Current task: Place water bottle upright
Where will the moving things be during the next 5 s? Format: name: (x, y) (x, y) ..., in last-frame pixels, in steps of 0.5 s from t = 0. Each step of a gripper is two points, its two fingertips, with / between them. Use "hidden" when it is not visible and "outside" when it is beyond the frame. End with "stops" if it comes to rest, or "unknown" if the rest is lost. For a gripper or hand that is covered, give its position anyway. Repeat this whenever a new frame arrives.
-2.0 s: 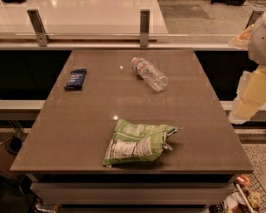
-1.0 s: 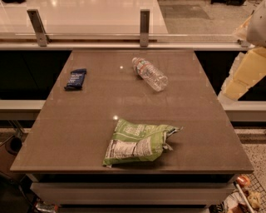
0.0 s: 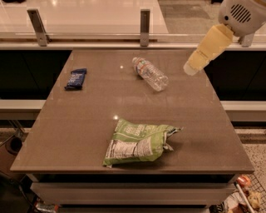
robot gripper: (187, 71)/(231, 24) (178, 66)/(230, 25) (175, 64)/(229, 27) (171, 60)/(228, 32) (161, 59)/(217, 34) (148, 59)/(200, 34) (139, 61)/(190, 39) (136, 62)/(185, 43) (135, 63)/(180, 45) (132, 67)/(175, 49) (129, 71)/(170, 54)

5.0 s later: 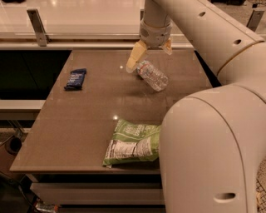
clear plastic water bottle: (151, 75) (151, 75) (151, 75) (151, 75) (151, 75) (151, 74) (150, 73) (153, 71) (156, 69) (161, 65) (169, 57)
robot gripper: (129, 71)/(170, 54) (128, 74)/(168, 57) (128, 75)/(166, 59) (131, 76)/(166, 61) (134, 77)/(165, 65) (140, 77)/(156, 68) (142, 76)/(154, 67) (145, 74)/(157, 65) (148, 71)/(160, 63) (153, 68)/(164, 60) (160, 62)/(170, 54)

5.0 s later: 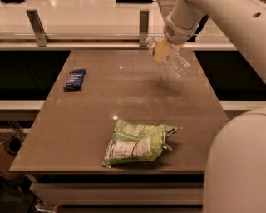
clear plastic water bottle: (169, 57) (171, 48) (169, 40) (166, 39) (164, 40) (162, 42) (161, 45) (158, 49) (157, 52) (155, 56) (155, 60)
robot gripper: (160, 62)/(170, 54) (161, 52)/(168, 44) (159, 45)/(166, 37) (156, 44)/(163, 36) (154, 45)/(161, 35) (152, 47)/(160, 38) (152, 50)/(159, 40) (149, 54)/(157, 44) (148, 57)/(156, 47) (147, 61)/(155, 51) (146, 64)/(155, 55)

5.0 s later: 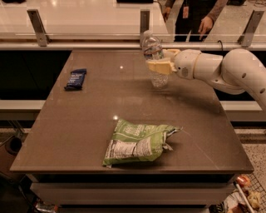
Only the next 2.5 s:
clear plastic water bottle: (155, 60) (155, 60) (155, 60) (155, 60) (155, 59) (139, 62)
robot gripper: (146, 64)/(155, 55) (146, 65)/(155, 56) (146, 66)/(155, 56) (146, 66)/(155, 56) (145, 67)/(156, 55) (142, 78)/(168, 48)

